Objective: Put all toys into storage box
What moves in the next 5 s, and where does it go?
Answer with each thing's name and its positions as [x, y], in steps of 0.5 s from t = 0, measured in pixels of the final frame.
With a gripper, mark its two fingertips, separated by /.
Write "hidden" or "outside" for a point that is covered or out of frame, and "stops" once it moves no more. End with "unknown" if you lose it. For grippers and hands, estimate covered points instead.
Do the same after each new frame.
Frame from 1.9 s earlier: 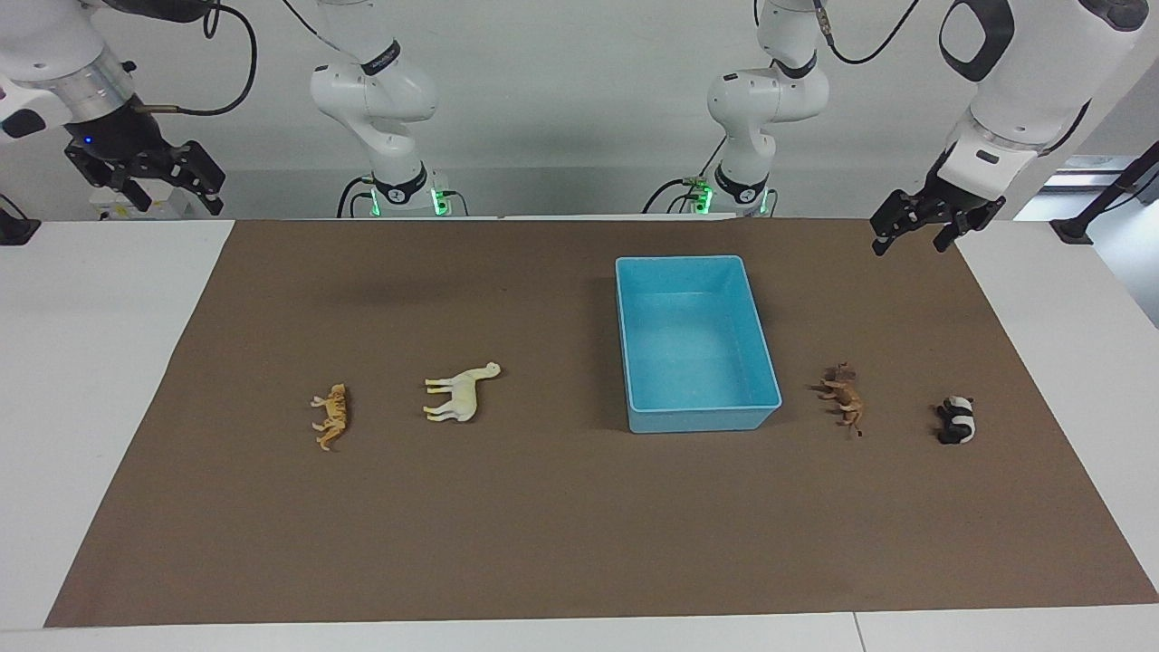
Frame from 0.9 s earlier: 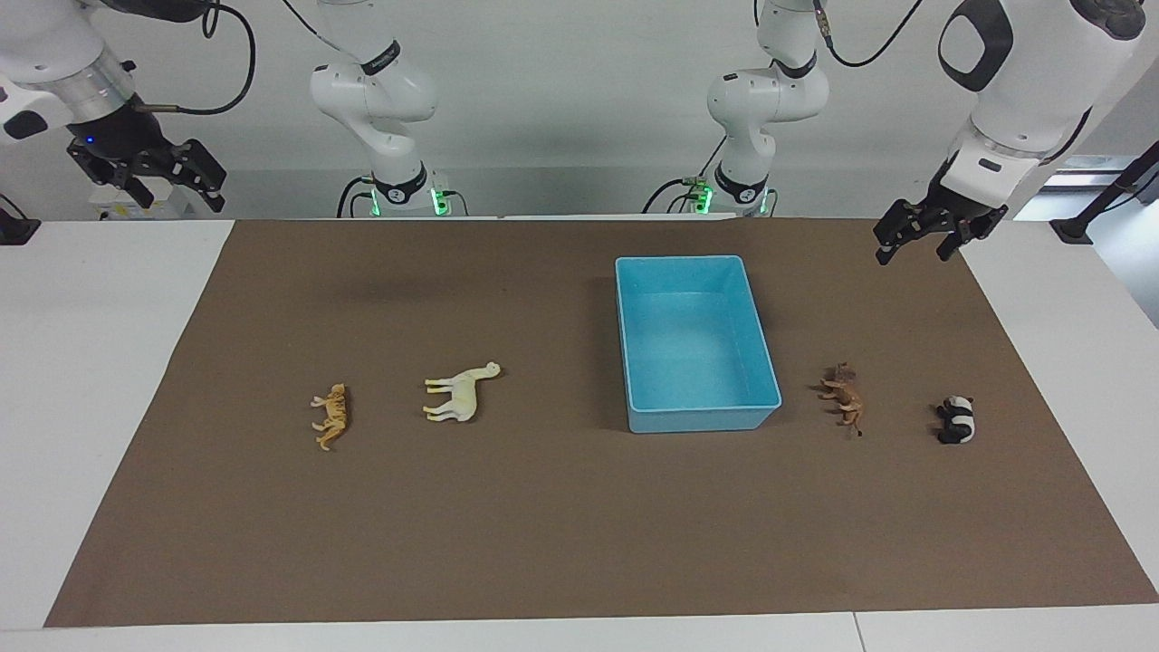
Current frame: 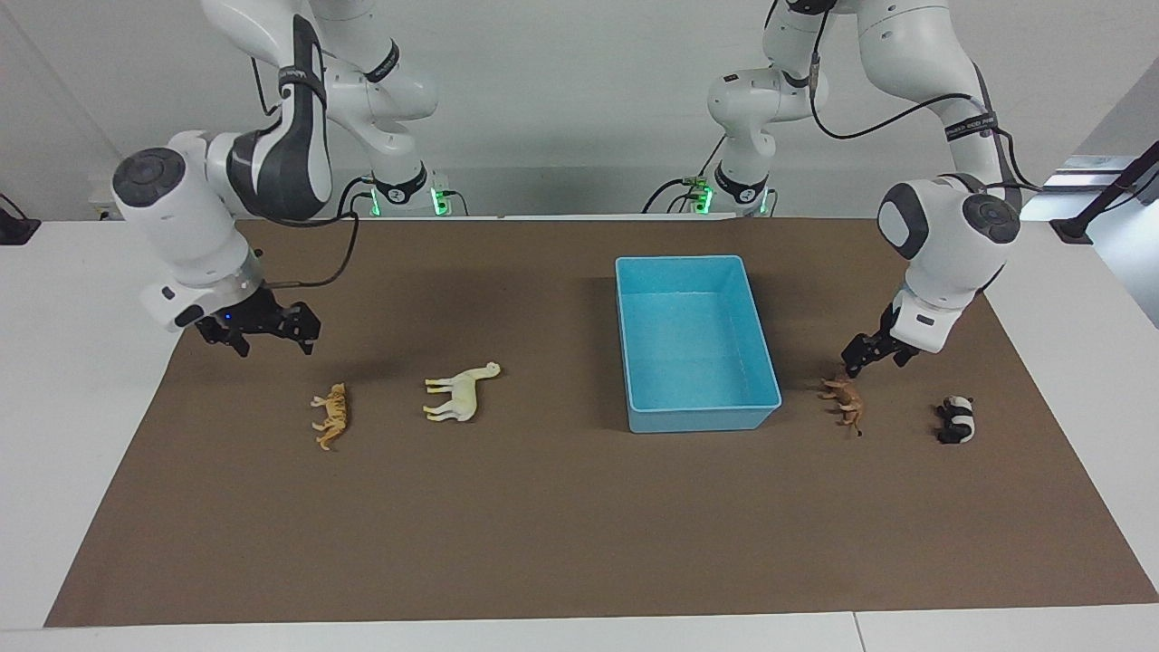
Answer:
orange toy tiger: [331, 415] [331, 415] [331, 415] [331, 415] [317, 417] [304, 404] [387, 350] [655, 329] [714, 348] [715, 361] [717, 371]
brown toy lion: [844, 397] [844, 397] [844, 397] [844, 397] [846, 398] [846, 398] [851, 395] [871, 365] [836, 326] [767, 325] [716, 339]
robot's left gripper: [855, 375]/[900, 364] [843, 377]/[884, 362] [848, 388]/[880, 365] [848, 398]/[880, 373] [845, 399]/[878, 373] [841, 405]/[874, 381] [852, 402]/[865, 393] [871, 375]/[884, 366] [836, 329]/[850, 321] [779, 325]/[793, 316] [734, 322]/[770, 300]
robot's right gripper: [246, 354]/[306, 352] [279, 400]/[336, 396] [304, 414]/[358, 406] [306, 423]/[356, 415] [316, 423]/[335, 420] [296, 396]/[317, 393] [461, 317]/[482, 319] [660, 330]/[676, 333] [696, 324]/[724, 333] [516, 305]/[559, 325] [402, 357]/[450, 371]

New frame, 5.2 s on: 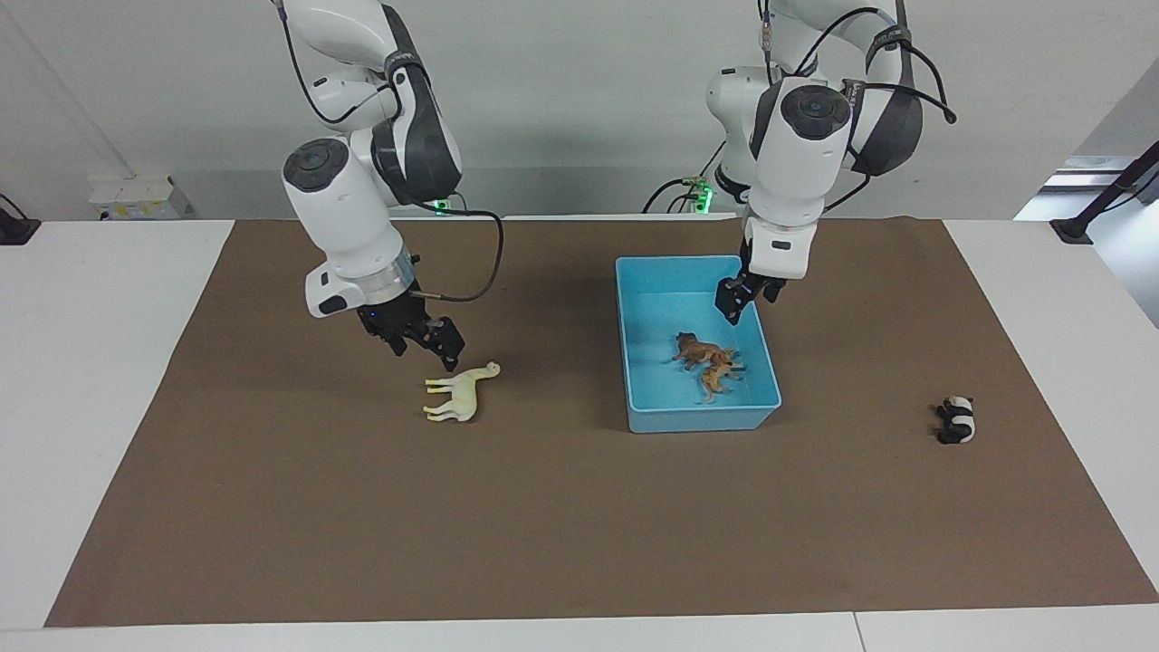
cream toy llama: [460, 393] [460, 393] [460, 393] [460, 393] [460, 393] [455, 397] [456, 391] [525, 370] [644, 369] [735, 391] [727, 340]
brown toy lion: [701, 350] [680, 337] stops
toy panda: [956, 420] [956, 420] [956, 420] [956, 420] [956, 420] [956, 420] [956, 420] [960, 421] [974, 407] [988, 381] [905, 363]
robot's left gripper: [745, 324]/[787, 298] [932, 327]/[984, 314] [970, 383]/[1021, 375] [963, 419]/[1008, 408] [953, 421]/[999, 409] [952, 420]/[997, 409] [960, 416]/[1005, 404] [955, 419]/[998, 408] [961, 419]/[984, 413] [984, 376]/[1008, 368] [875, 354]/[896, 340]
robot's right gripper: [400, 370]/[447, 382] [409, 391]/[461, 394] [429, 404]/[481, 399] [431, 408]/[481, 403] [431, 405]/[481, 400] [443, 408]/[468, 406] [443, 409]/[465, 407] [507, 364]/[531, 367] [667, 375]/[681, 381] [716, 345]/[725, 359] [612, 358]/[636, 384]

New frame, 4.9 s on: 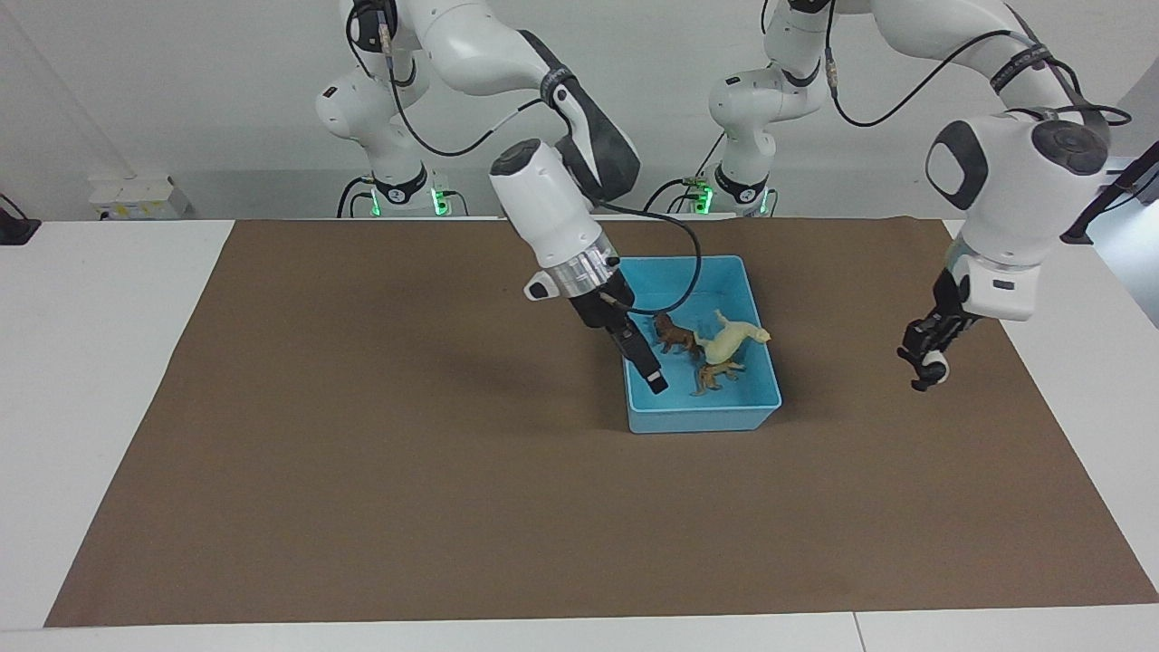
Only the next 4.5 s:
toy panda: [927, 368] [761, 335] [686, 374] [675, 382] stops
robot's left gripper: [901, 358]/[922, 346] [732, 329]/[753, 314] [709, 320]/[747, 294] [741, 308]/[785, 282] [904, 248]/[958, 232] [944, 231]/[996, 217] [941, 241]/[993, 228] [921, 243]/[976, 233] [909, 245]/[965, 237] [906, 246]/[962, 238]
robot's right gripper: [627, 361]/[649, 388] [472, 349]/[520, 366] [332, 338]/[398, 343] [235, 292]/[306, 292] [206, 257]/[275, 258] [177, 227]/[246, 224] [168, 198]/[240, 196] [155, 200]/[227, 200] stops

